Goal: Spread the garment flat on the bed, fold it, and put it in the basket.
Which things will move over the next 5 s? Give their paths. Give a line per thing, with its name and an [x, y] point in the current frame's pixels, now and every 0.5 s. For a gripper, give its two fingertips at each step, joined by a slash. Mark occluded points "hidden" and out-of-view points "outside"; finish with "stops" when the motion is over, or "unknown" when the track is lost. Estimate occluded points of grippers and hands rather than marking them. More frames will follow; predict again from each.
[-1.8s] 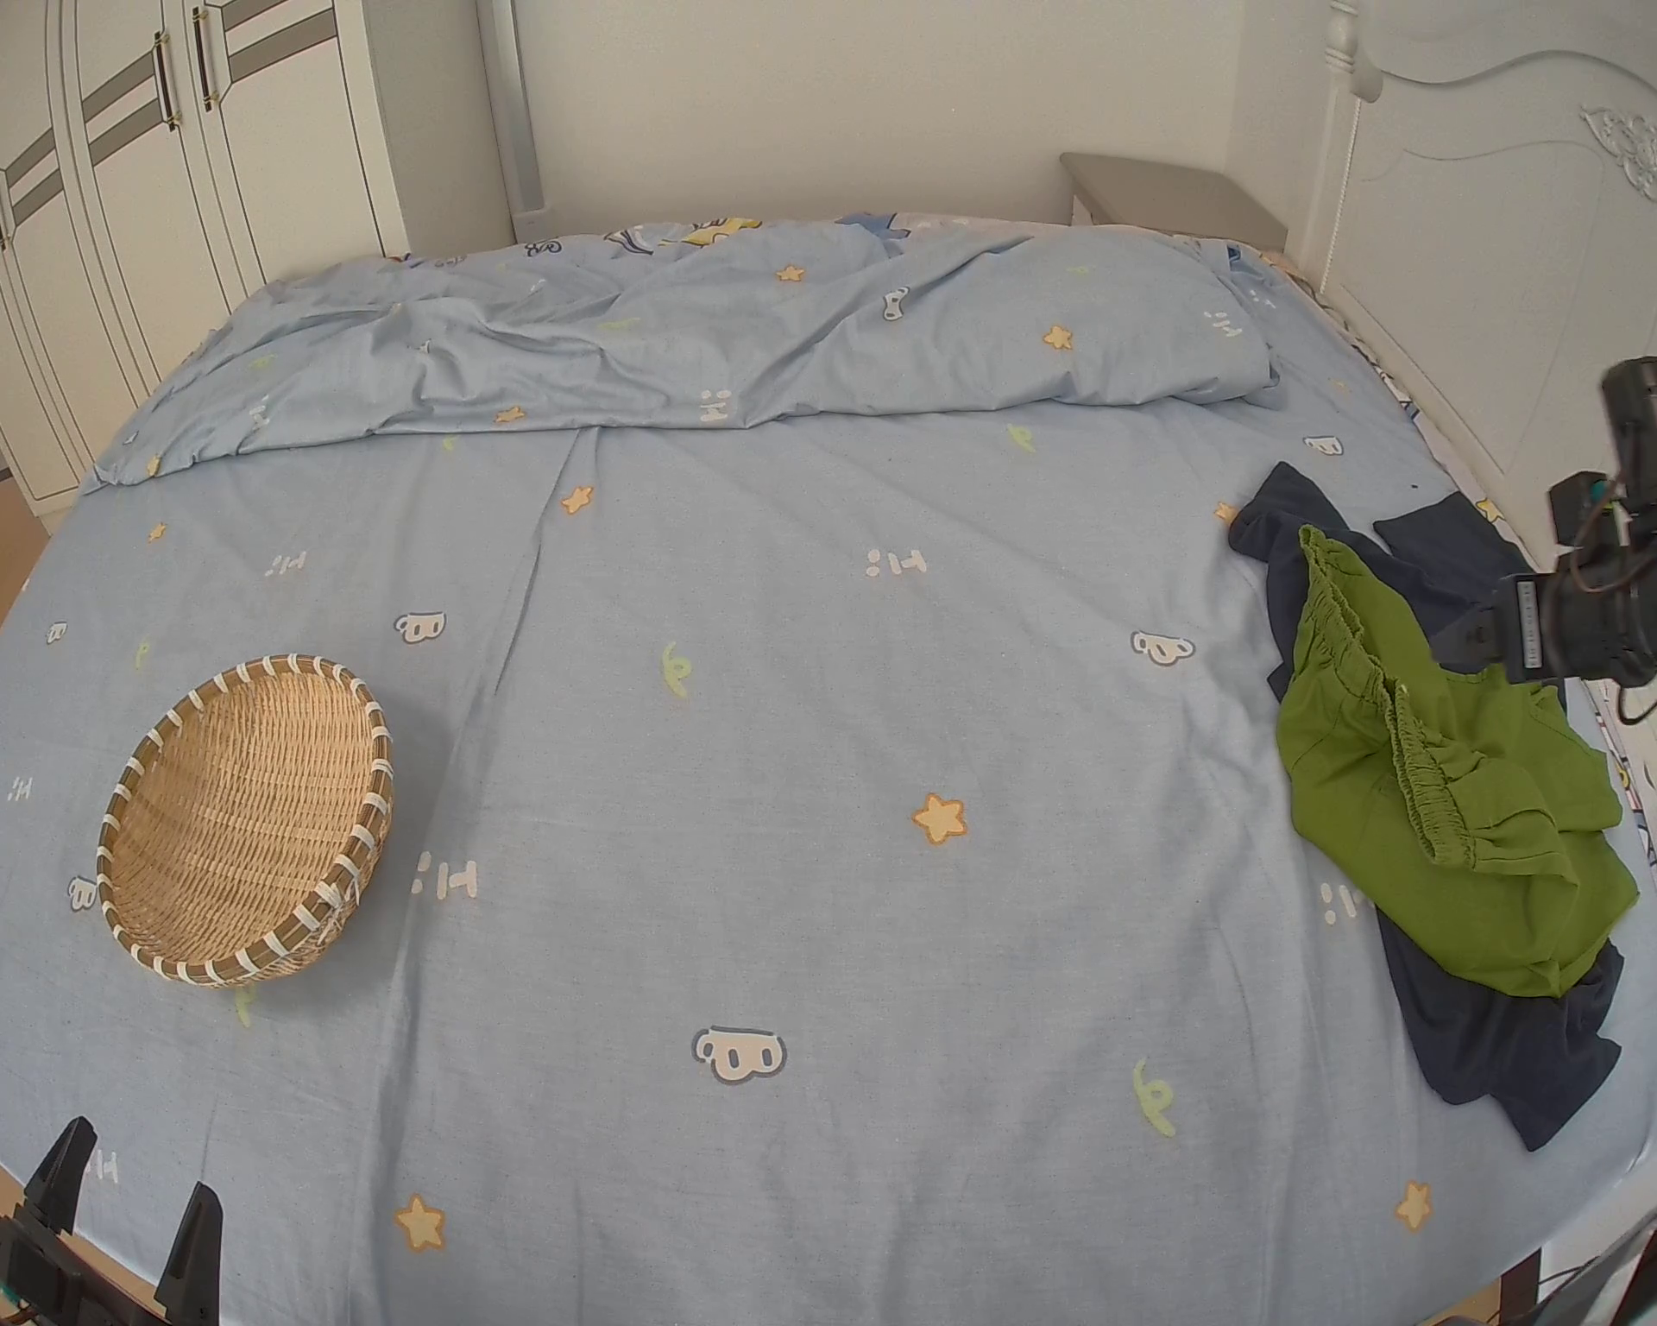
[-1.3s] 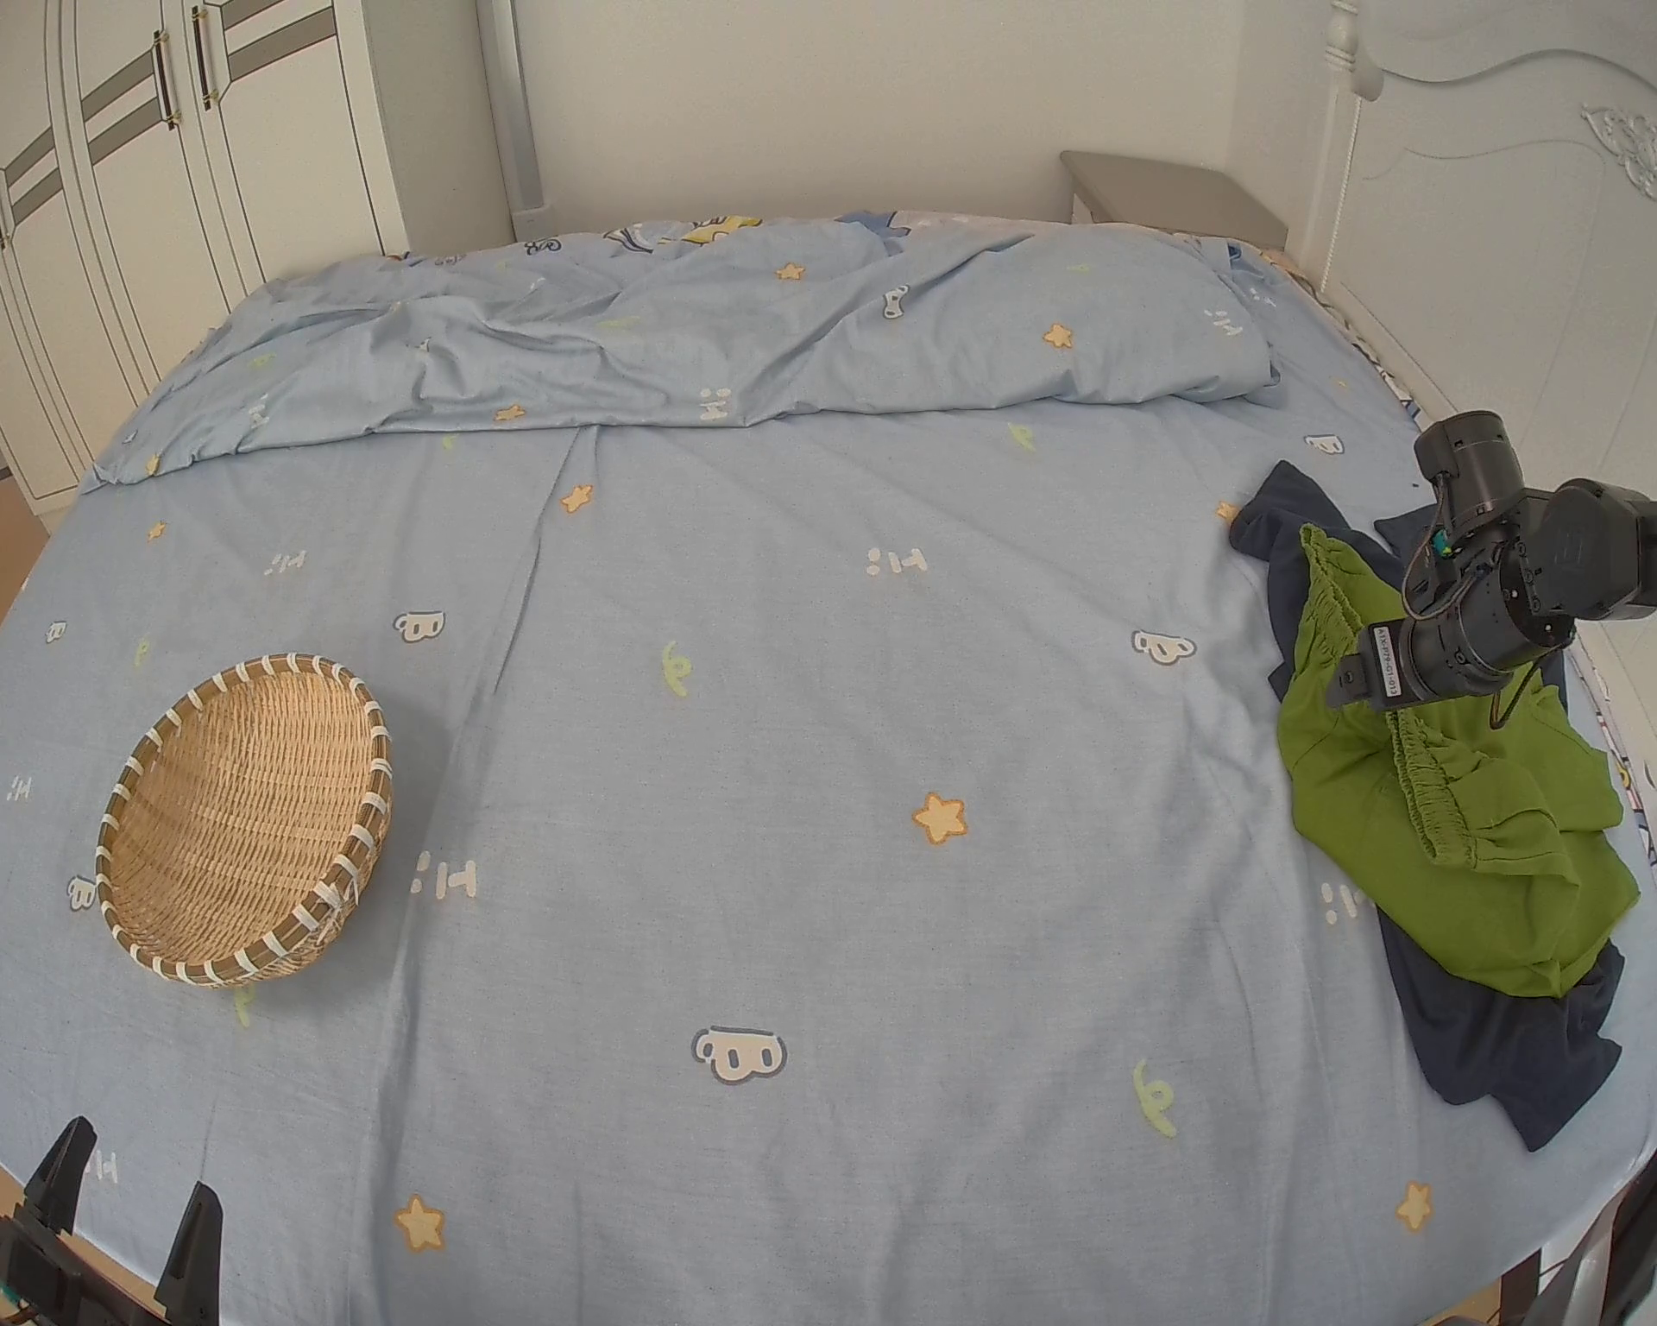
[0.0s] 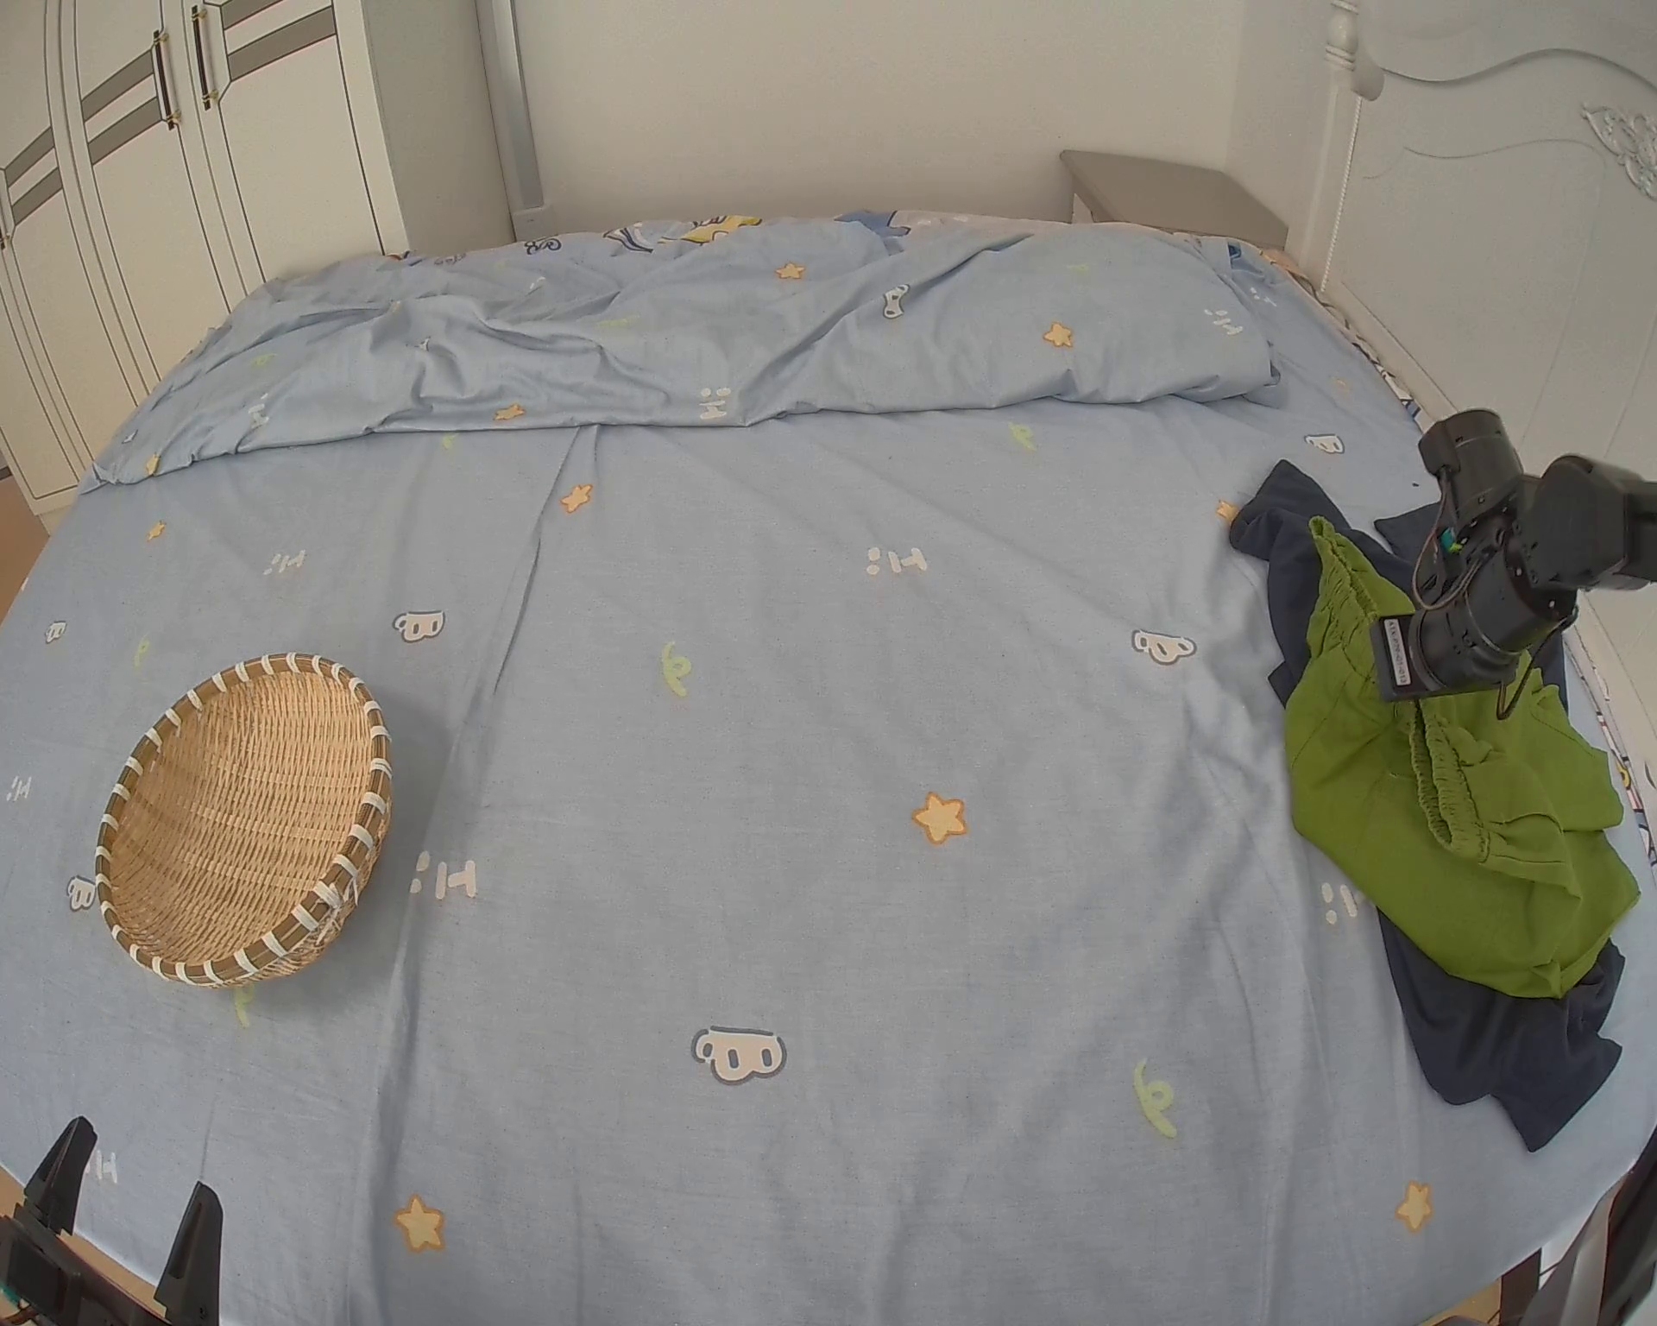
green shorts: [1447, 777] [1374, 774] [1274, 791] [1071, 887] [1010, 906] stops
robot's left gripper: [82, 1113]/[198, 1181] [82, 1113]/[198, 1182] [82, 1113]/[198, 1181] [82, 1113]/[198, 1181] [81, 1113]/[198, 1181] [81, 1112]/[198, 1182] [20, 1039]/[103, 1129] [297, 1028]/[351, 1095] [542, 1113]/[610, 1165] [620, 1083]/[684, 1111] [633, 1092]/[699, 1102]
robot's right gripper: [1383, 691]/[1394, 689] [1342, 569]/[1355, 574] [1068, 525]/[1086, 537] [720, 736]/[742, 742] [616, 824]/[798, 853] [923, 735]/[1061, 804] [1192, 739]/[1261, 821] [1233, 739]/[1288, 813] [1236, 808]/[1291, 856] [1240, 842]/[1295, 880] [1242, 840]/[1297, 879]

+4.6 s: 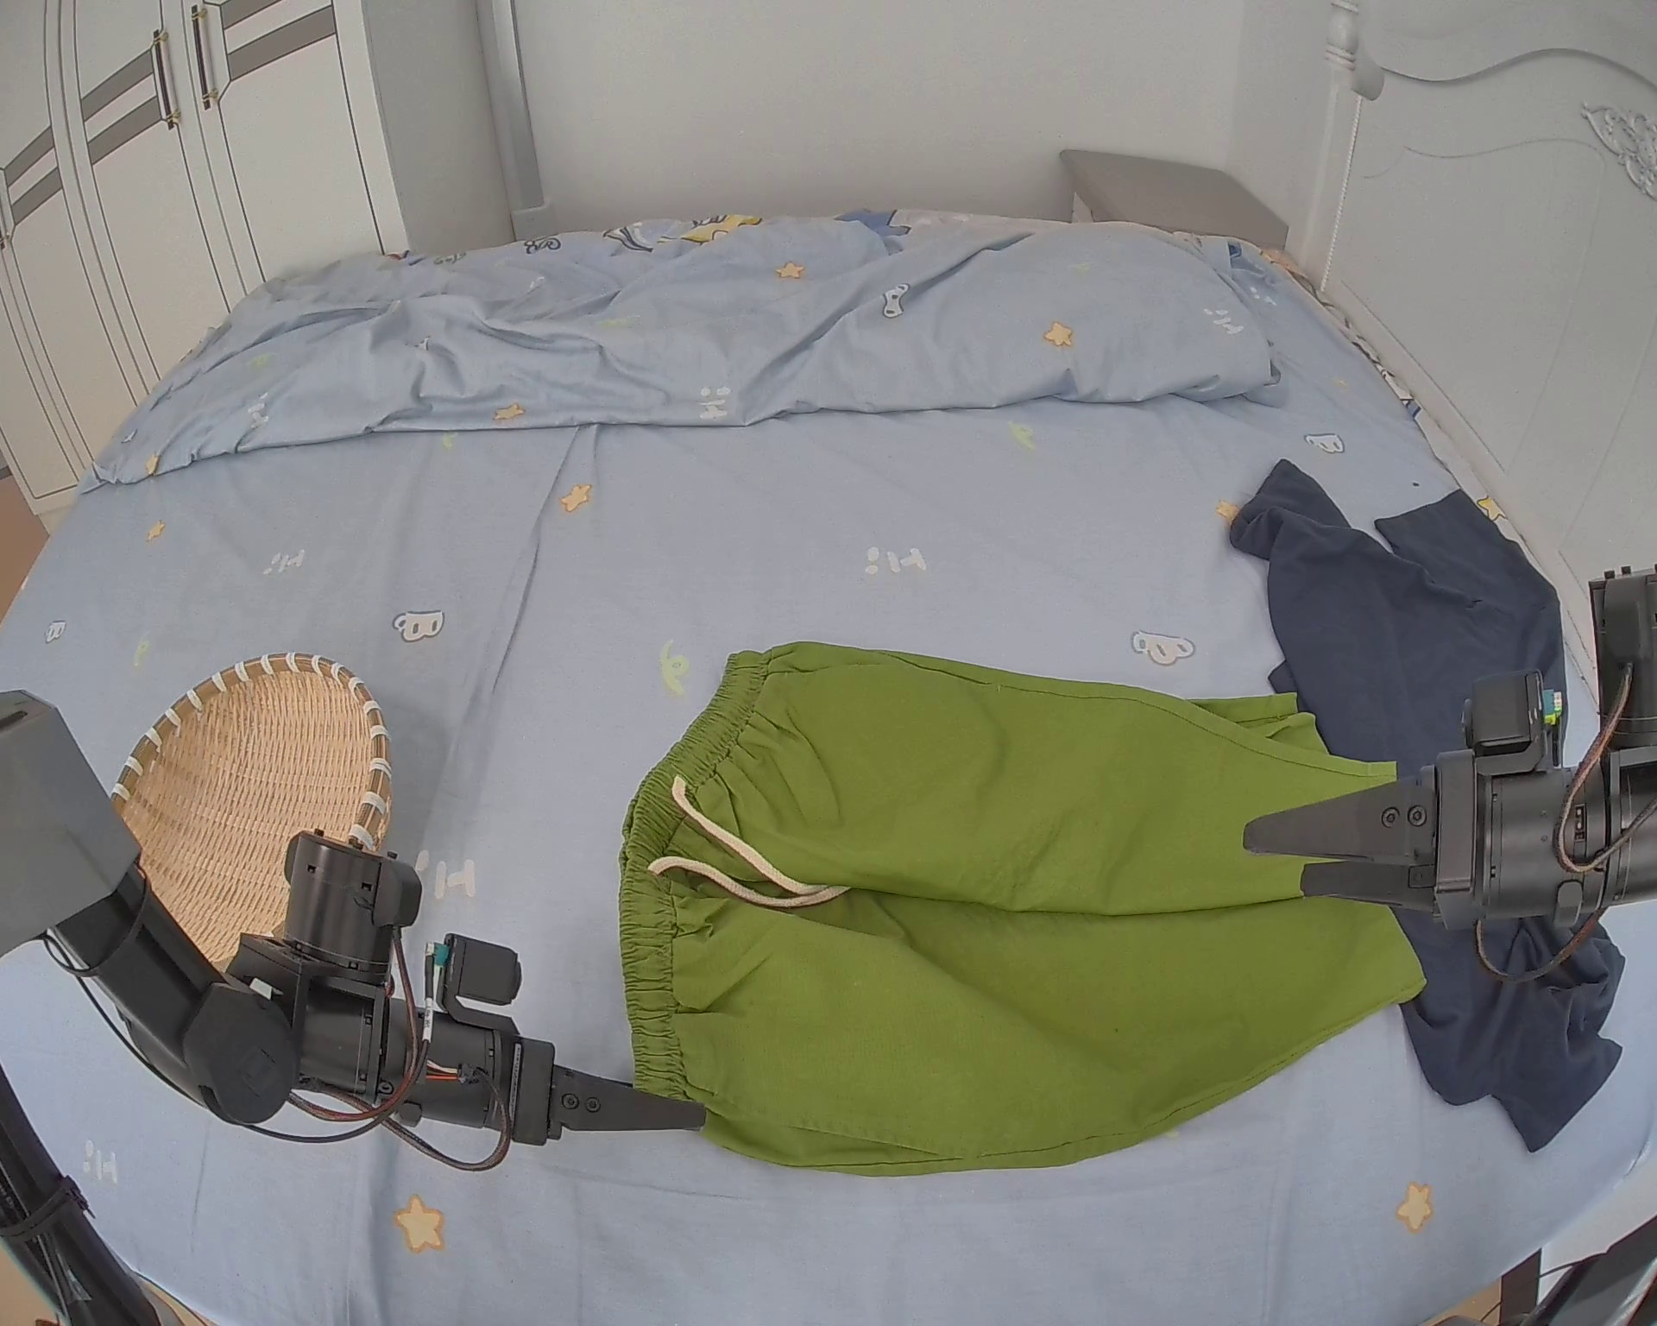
green shorts: [1004, 906] [1004, 906] [1004, 906] [988, 905] [947, 916] [901, 942] [883, 950] [880, 950] [880, 950] [880, 950] [876, 979]
robot's left gripper: [626, 1083]/[690, 1106] [639, 1093]/[706, 1095] [653, 1095]/[706, 1093] [661, 1103]/[668, 1101] [532, 1111]/[536, 1106] [465, 1138]/[468, 1134] [446, 1134]/[449, 1129] [447, 1127]/[450, 1122] [447, 1125]/[450, 1120] [445, 1124]/[448, 1119] [446, 1139]/[449, 1134]
robot's right gripper: [1242, 841]/[1296, 879] [1242, 840]/[1297, 880] [1241, 841]/[1296, 880] [1240, 848]/[1295, 887] [1247, 993]/[1307, 1021] [1292, 1072]/[1347, 1104] [1282, 1073]/[1324, 1100] [1255, 1085]/[1296, 1116] [1227, 1086]/[1270, 1115] [1241, 1091]/[1260, 1106] [1262, 1108]/[1266, 1112]

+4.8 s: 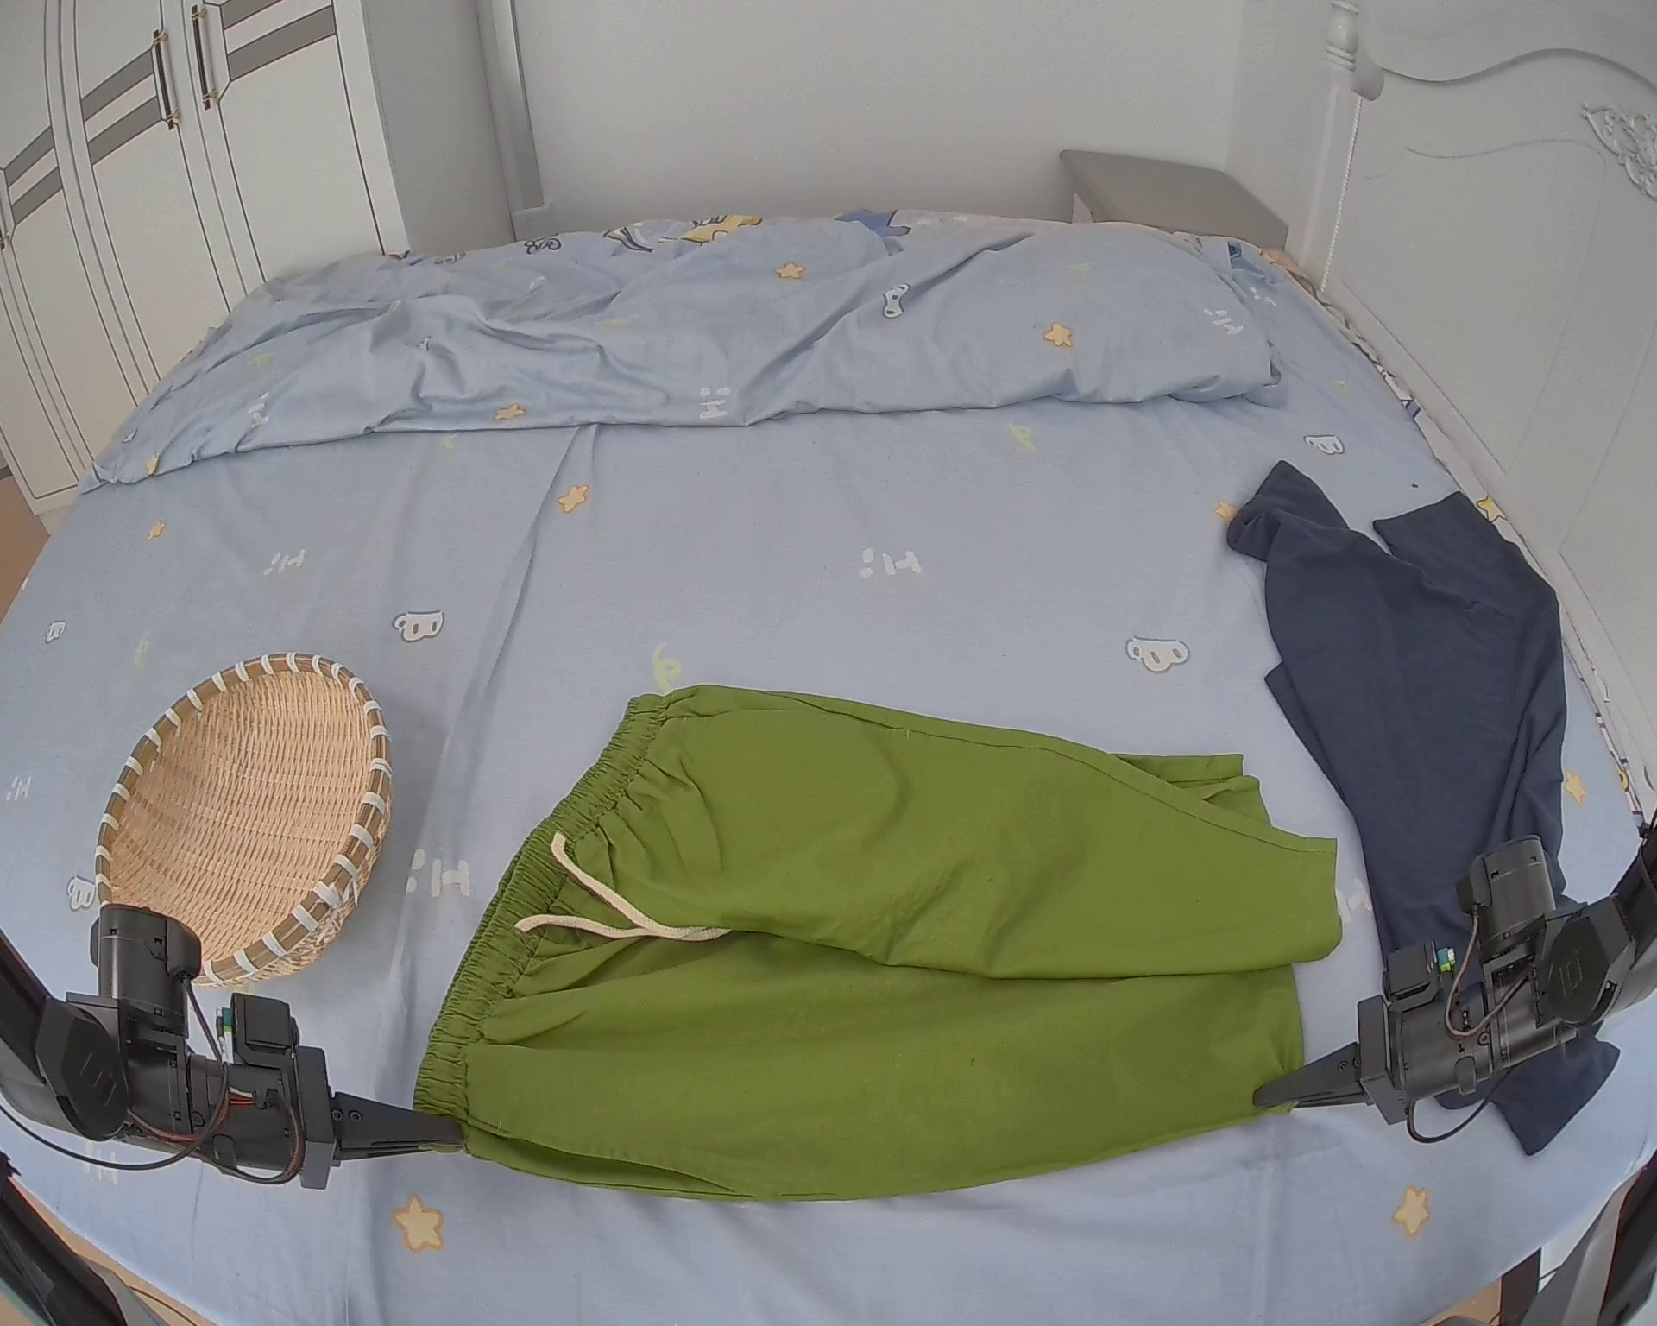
green shorts: [880, 950] [872, 1012] [863, 1059] [855, 1087] stops
robot's left gripper: [444, 1126]/[448, 1122] [443, 1184]/[448, 1179] [403, 1246]/[408, 1244] [395, 1283]/[403, 1282] [388, 1300]/[435, 1298] [347, 1278]/[421, 1276] [263, 977]/[331, 956] [420, 800]/[496, 748] [534, 832]/[612, 780] [568, 864]/[647, 816] [603, 846]/[611, 841]
robot's right gripper: [1251, 1098]/[1255, 1101] [1279, 1151]/[1284, 1155] [1284, 1217]/[1290, 1219] [1279, 1244]/[1285, 1245] [1252, 1245]/[1310, 1250] [1266, 1208]/[1324, 1215] [1346, 972]/[1394, 986] [1390, 774]/[1434, 800] [1366, 787]/[1413, 812] [1343, 806]/[1390, 828] [1336, 826]/[1384, 849]

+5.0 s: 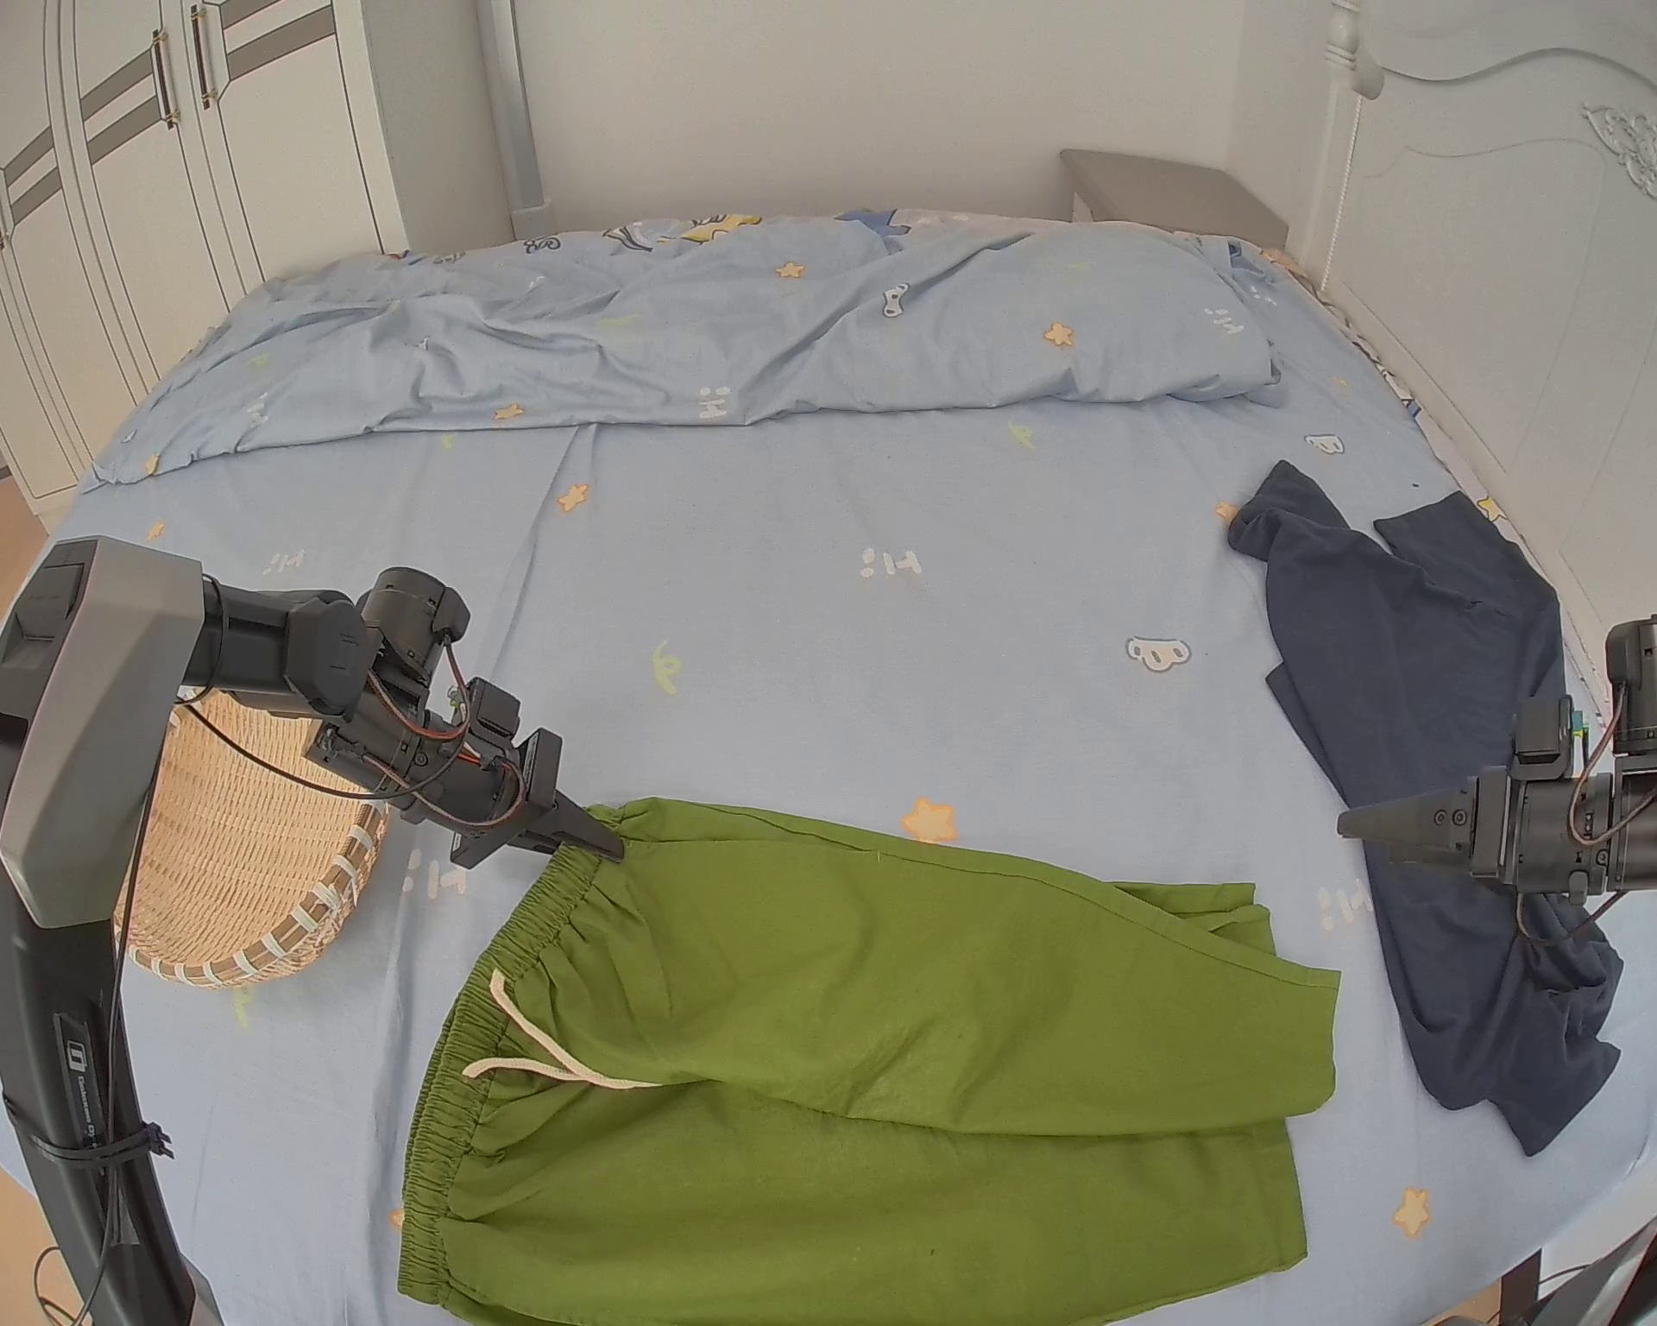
green shorts: [854, 1093] [852, 1083] [852, 1083] [852, 1083] [852, 1083] [852, 1081] [855, 1066] [865, 1033] [876, 1012] [871, 995] [868, 971]
robot's left gripper: [603, 846]/[611, 841] [582, 827]/[590, 821] [582, 824]/[591, 819] [584, 824]/[593, 818] [585, 825]/[594, 819] [584, 825]/[593, 820] [557, 818]/[566, 813] [498, 773]/[507, 767] [487, 764]/[495, 757] [480, 754]/[488, 748] [469, 721]/[477, 715]
robot's right gripper: [1336, 826]/[1384, 849] [1304, 920]/[1356, 941] [1255, 986]/[1311, 1005] [1265, 974]/[1320, 996] [1250, 971]/[1304, 991] [1278, 983]/[1282, 985] [1293, 932]/[1298, 933] [1320, 776]/[1325, 777] [1368, 779]/[1372, 778] [1361, 748]/[1365, 747] [1270, 626]/[1274, 627]

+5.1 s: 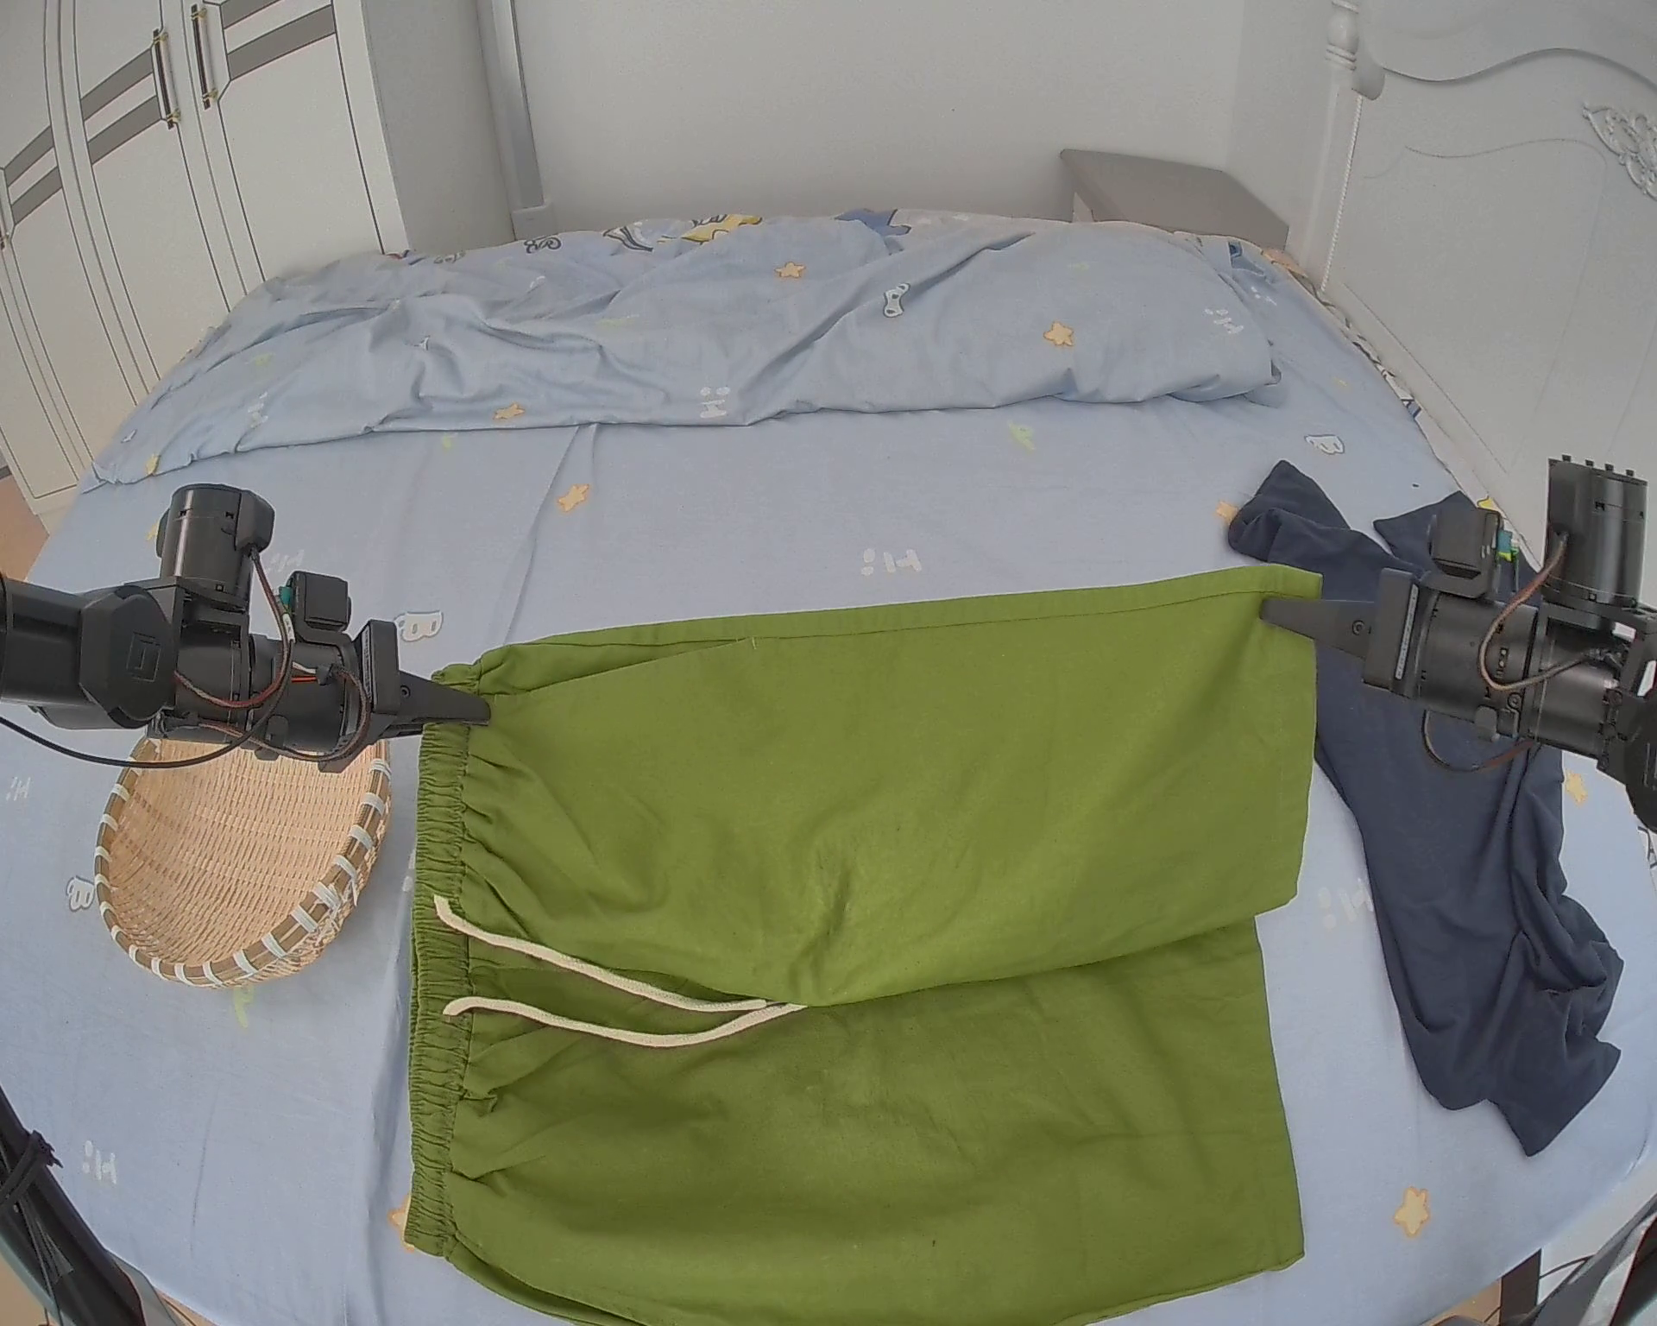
green shorts: [867, 966] [866, 942] [860, 930] [861, 944] [862, 958] stops
robot's left gripper: [469, 707]/[477, 701] [466, 690]/[473, 684] [466, 658]/[473, 654] [475, 666]/[482, 662] [460, 686]/[522, 652] [456, 663]/[517, 617] [447, 785]/[504, 718] [417, 1118]/[461, 1069] [414, 1165]/[468, 1145] [406, 1174]/[460, 1150] [434, 1152]/[480, 1127]
robot's right gripper: [1255, 612]/[1259, 614] [1208, 544]/[1213, 546] [1176, 535]/[1181, 536] [1156, 563]/[1161, 565] [1111, 574]/[1177, 588] [1143, 550]/[1217, 576] [1241, 673]/[1308, 720] [1287, 888]/[1342, 927] [1289, 939]/[1342, 968] [1280, 962]/[1334, 987] [1273, 968]/[1327, 990]

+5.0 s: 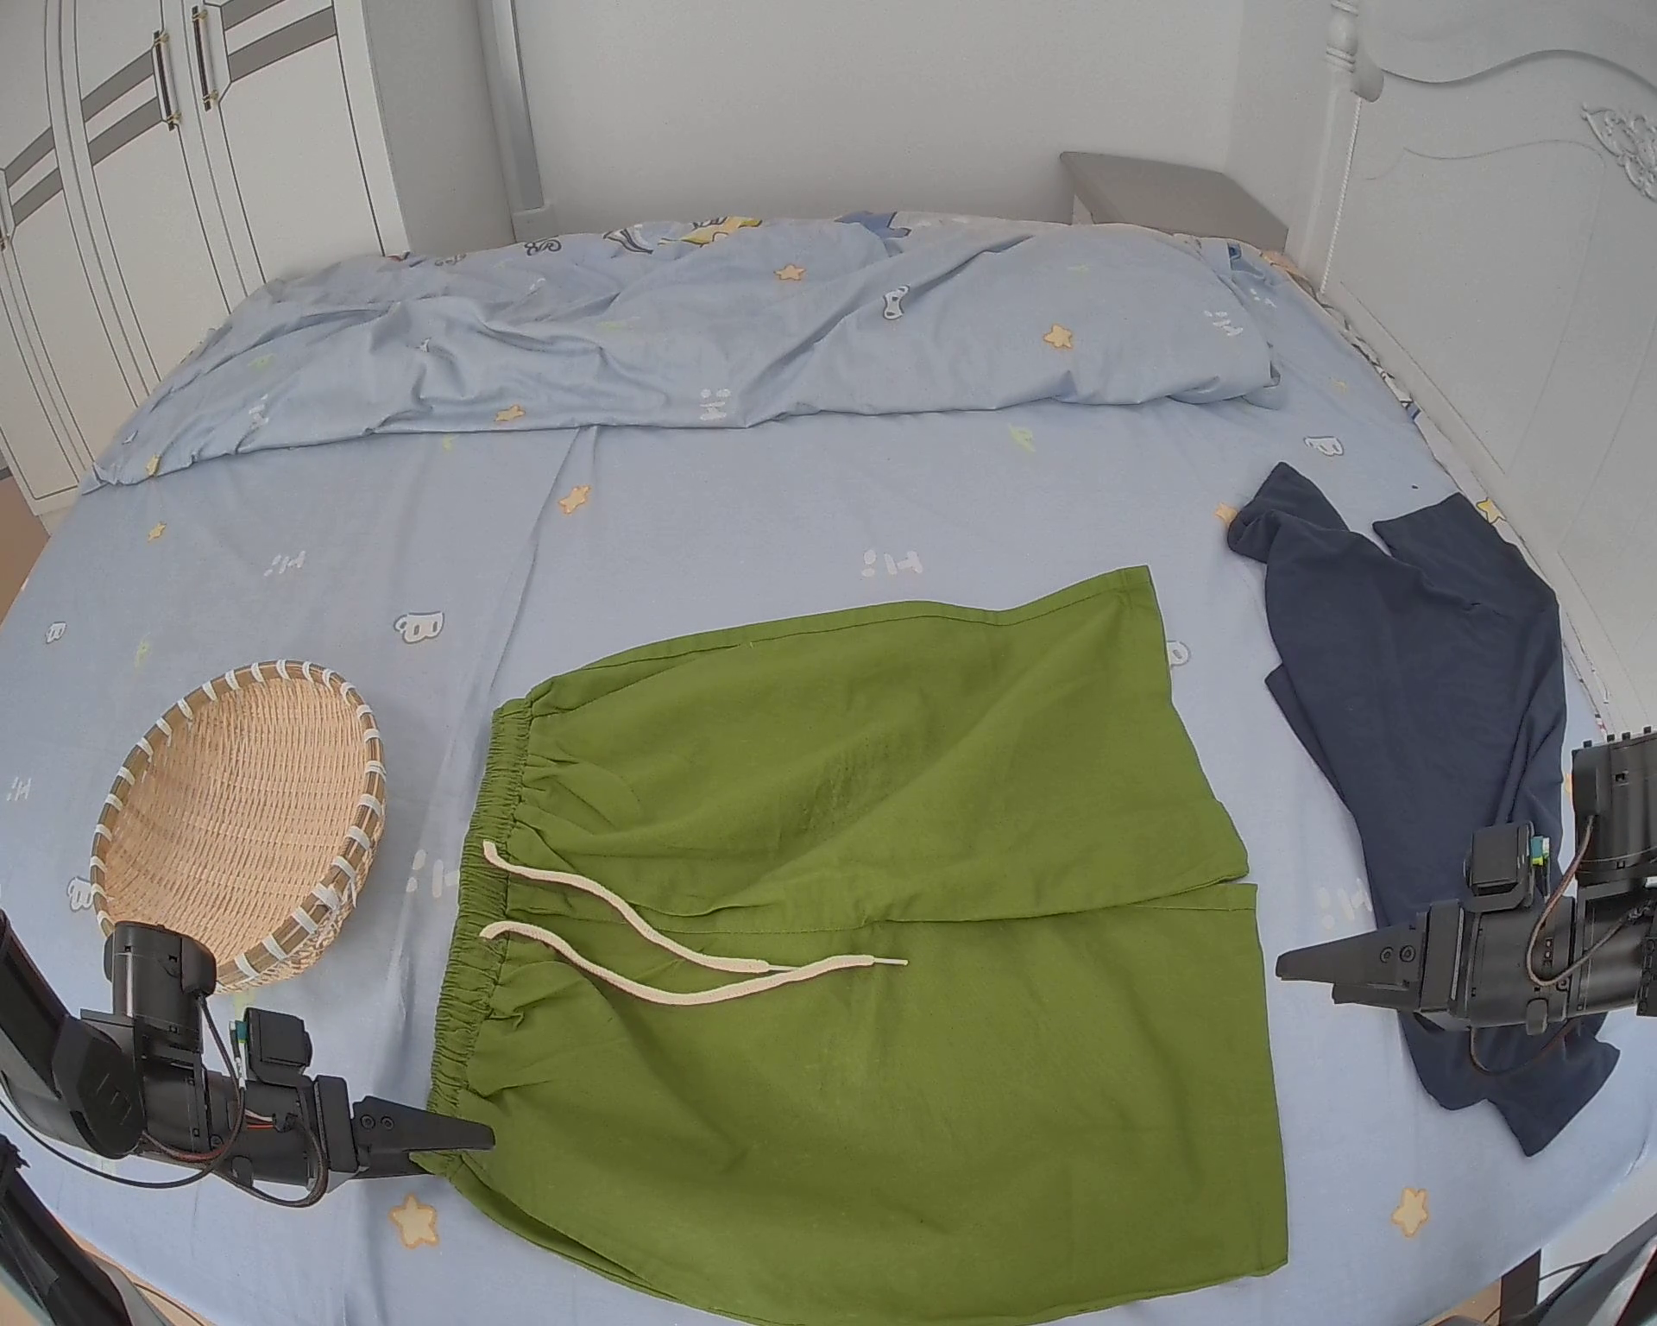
green shorts: [862, 958] [864, 960] [860, 966] [856, 971] [855, 975] [854, 976] [854, 976] [854, 976] [859, 962] [866, 905] [872, 825]
robot's left gripper: [434, 1152]/[480, 1127] [453, 1150]/[457, 1147] [433, 1192]/[438, 1191] [431, 1222]/[436, 1223] [428, 1222]/[434, 1223] [428, 1223]/[434, 1224] [428, 1223]/[433, 1224] [426, 1220]/[431, 1221] [403, 1156]/[406, 1149] [345, 1008]/[347, 997] [341, 817]/[344, 803]
robot's right gripper: [1273, 968]/[1327, 990] [1266, 1072]/[1323, 1084] [1247, 1226]/[1310, 1211] [1226, 1263]/[1288, 1247] [1203, 1284]/[1268, 1265] [1197, 1277]/[1263, 1261] [1216, 1267]/[1251, 1260] [1234, 1271]/[1241, 1270] [1263, 1227]/[1270, 1226] [1365, 1005]/[1370, 1006] [1364, 728]/[1368, 735]

